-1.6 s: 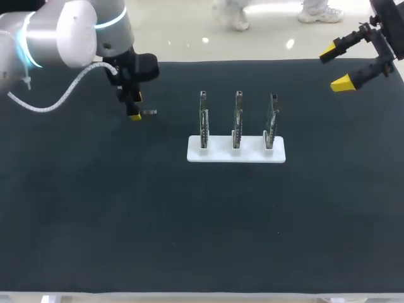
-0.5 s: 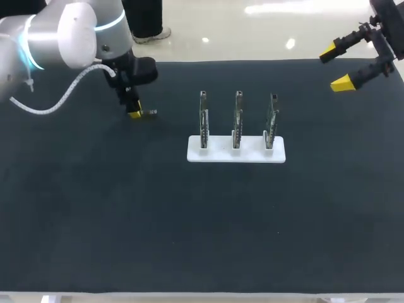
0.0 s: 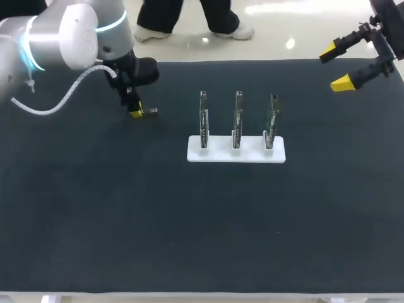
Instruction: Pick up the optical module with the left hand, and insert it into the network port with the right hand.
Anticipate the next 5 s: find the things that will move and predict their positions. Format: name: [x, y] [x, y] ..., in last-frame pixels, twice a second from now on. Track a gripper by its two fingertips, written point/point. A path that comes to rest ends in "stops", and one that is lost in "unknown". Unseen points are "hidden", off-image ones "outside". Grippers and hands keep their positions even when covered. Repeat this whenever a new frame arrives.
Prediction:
small metal optical module: [147, 112] [145, 98] [144, 84] [140, 81] [149, 69] [167, 65] [187, 65] [206, 64] [221, 68] [228, 71] [230, 73]
robot's left gripper: [138, 109]/[137, 118] [139, 98]/[137, 107] [139, 84]/[136, 93] [135, 84]/[132, 93] [146, 74]/[142, 83] [171, 68]/[167, 75] [187, 72]/[182, 82] [208, 71]/[205, 81] [222, 76]/[222, 87] [227, 78]/[228, 89] [228, 79]/[229, 91]

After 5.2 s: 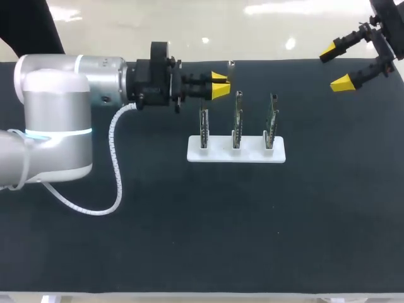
robot's right gripper: [332, 87]/[322, 61] [328, 80]/[317, 52] [277, 61]/[274, 37] [240, 61]/[244, 38] [230, 73]/[233, 47] [229, 71]/[231, 44] [229, 72]/[230, 46] [225, 77]/[225, 50] [226, 77]/[225, 52] [226, 71]/[225, 59] [226, 67]/[226, 63]

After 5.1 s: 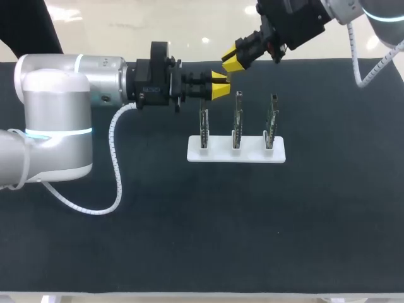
small metal optical module: [230, 71] [230, 71] [231, 71] [231, 71] [231, 71] [249, 75] [266, 79] [278, 82] [277, 85] stops
robot's left gripper: [228, 78]/[229, 91] [226, 71]/[229, 99] [204, 65]/[204, 96] [189, 59]/[186, 88] [186, 56]/[181, 84] stops
robot's right gripper: [226, 67]/[226, 63] [226, 67]/[226, 63] [227, 68]/[227, 63] [227, 68]/[227, 64] [227, 68]/[227, 63] [227, 68]/[227, 63] [259, 74]/[257, 69] [279, 75]/[276, 71] [276, 79]/[273, 75] stops

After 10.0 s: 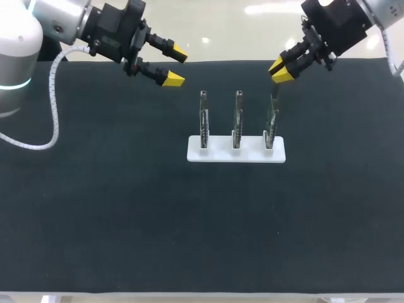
robot's right gripper: [274, 79]/[272, 75] [275, 80]/[274, 76] [275, 79]/[274, 75] [275, 80]/[273, 76] [274, 80]/[272, 75] [272, 79]/[271, 75] [271, 80]/[269, 76] [272, 81]/[270, 77] [271, 85]/[270, 81] [272, 93]/[269, 82] [279, 98]/[269, 70]

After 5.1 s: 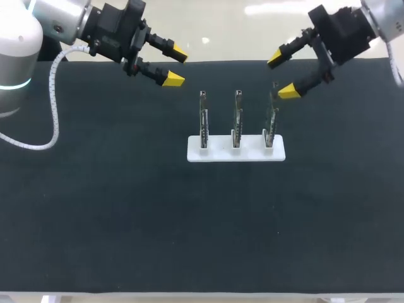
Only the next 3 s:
robot's right gripper: [280, 95]/[270, 67] [278, 83]/[275, 74] [277, 80]/[276, 80] [276, 85]/[276, 85] [275, 91]/[275, 91] [274, 93]/[274, 92] [278, 78]/[277, 78]

